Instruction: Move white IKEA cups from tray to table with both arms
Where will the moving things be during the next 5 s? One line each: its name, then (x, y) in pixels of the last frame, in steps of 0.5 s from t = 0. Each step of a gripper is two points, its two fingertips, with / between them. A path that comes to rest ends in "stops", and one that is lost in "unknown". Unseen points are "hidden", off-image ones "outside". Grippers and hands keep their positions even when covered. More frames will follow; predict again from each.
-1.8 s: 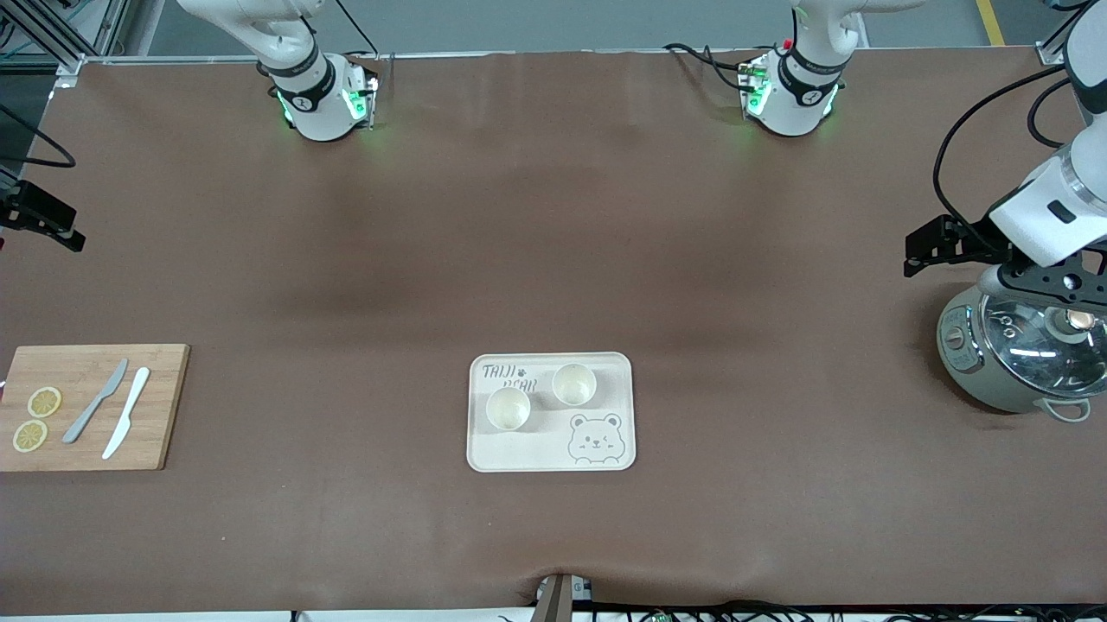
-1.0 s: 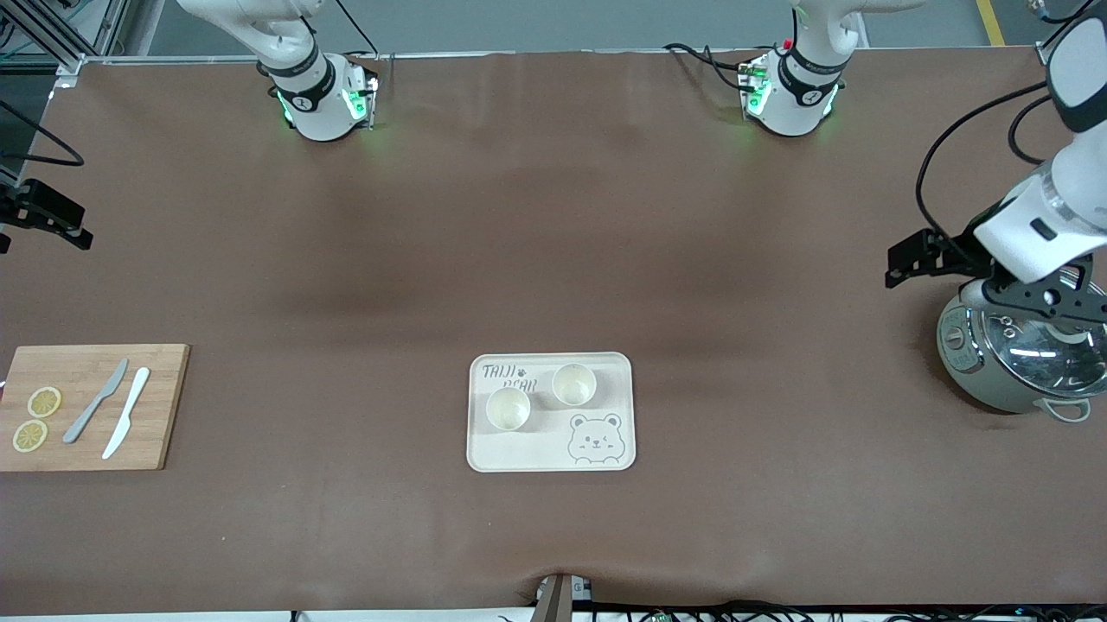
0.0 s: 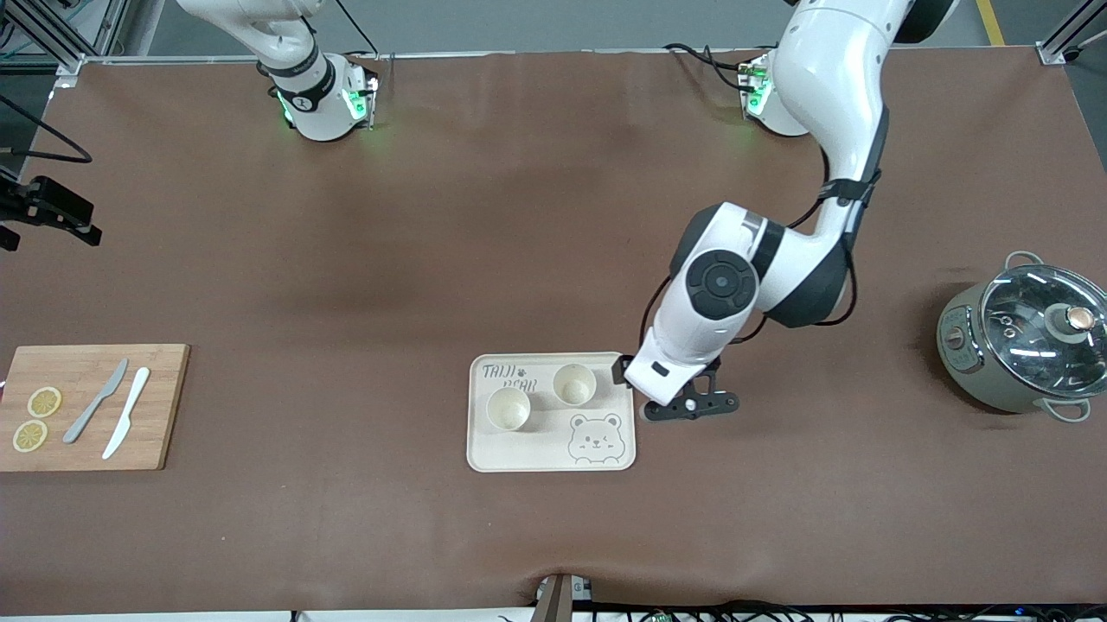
white cup: (574, 384) hidden hidden hidden hidden hidden (587, 382) (699, 315) (789, 271) (833, 274) (865, 282)
robot's left gripper: (628, 383)/(682, 377) (600, 391)/(650, 384) (582, 388)/(631, 380) (569, 394)/(617, 386) (563, 396)/(607, 389) (580, 397)/(589, 395) (585, 396)/(587, 396) (670, 338)/(672, 337) (866, 252)/(869, 252) (909, 260)/(912, 260) (880, 297)/(882, 298)
robot's right gripper: (22, 245)/(97, 241) (92, 271)/(161, 262) (191, 307)/(251, 305) (289, 345)/(345, 349) (350, 365)/(401, 373) (418, 372)/(467, 377) (451, 384)/(499, 385) (455, 401)/(502, 402) (458, 408)/(505, 407) (467, 410)/(502, 408) (488, 409)/(490, 409)

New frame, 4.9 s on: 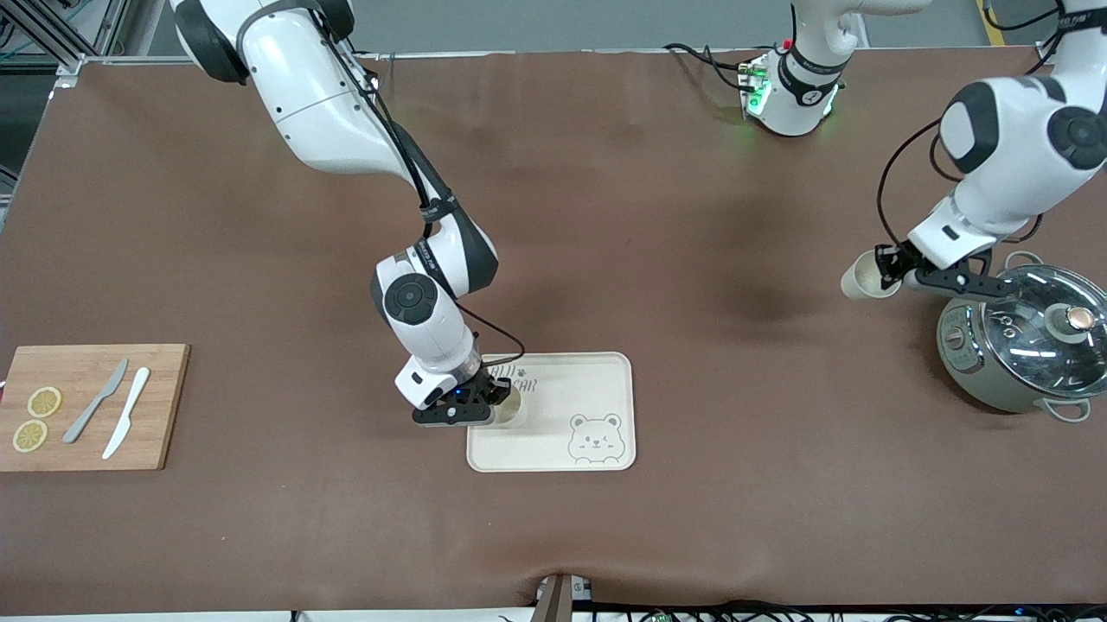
white cup: (500, 403) (494, 399) (488, 396) (379, 396) (254, 397) (233, 404) (248, 414) (259, 421) stops
white cup: (868, 276) (851, 306) (834, 335) (829, 342) stops
robot's left gripper: (884, 288)/(886, 288) (868, 323)/(870, 324) (849, 344)/(851, 345) (827, 357)/(840, 359) (834, 348)/(880, 356) (849, 341)/(899, 352) (900, 381)/(957, 388) (878, 347)/(943, 347) (985, 224)/(1065, 229) (963, 214)/(1039, 224) (956, 213)/(1031, 222)
robot's right gripper: (484, 410)/(490, 409) (489, 409)/(491, 408) (477, 400)/(479, 399) (354, 401)/(356, 401) (209, 415)/(211, 414) (221, 421)/(223, 419) (236, 432)/(237, 431) (245, 435)/(247, 434) (250, 440)/(253, 438) (231, 450)/(259, 430) (206, 428)/(248, 401)

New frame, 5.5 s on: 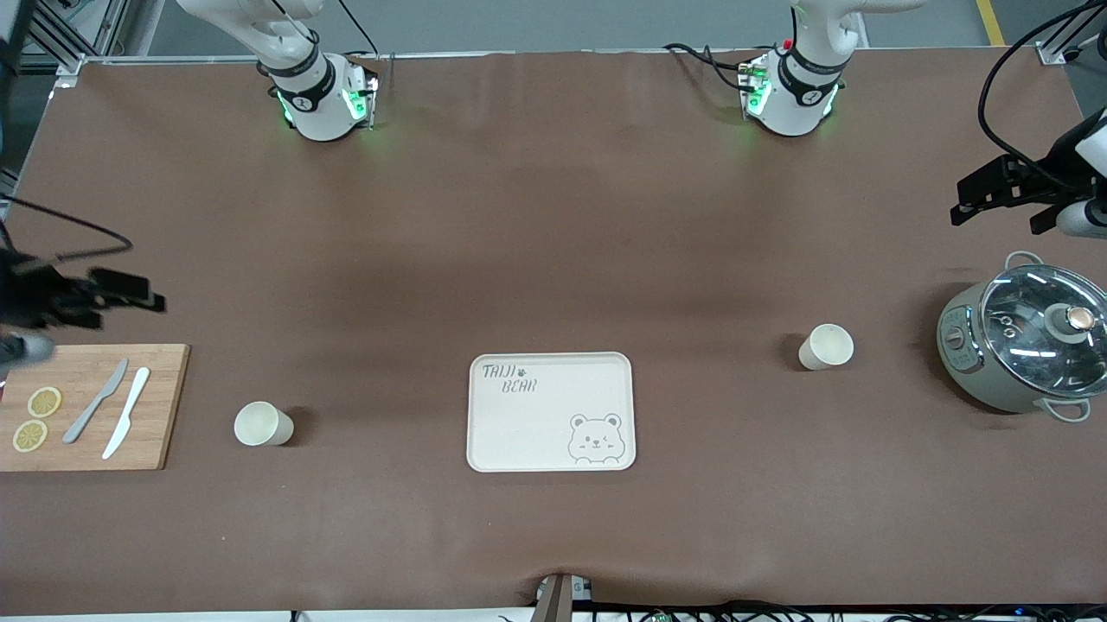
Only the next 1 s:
robot's right gripper: (102, 321)/(161, 305) (13, 247)/(83, 241) (38, 241)/(107, 239)

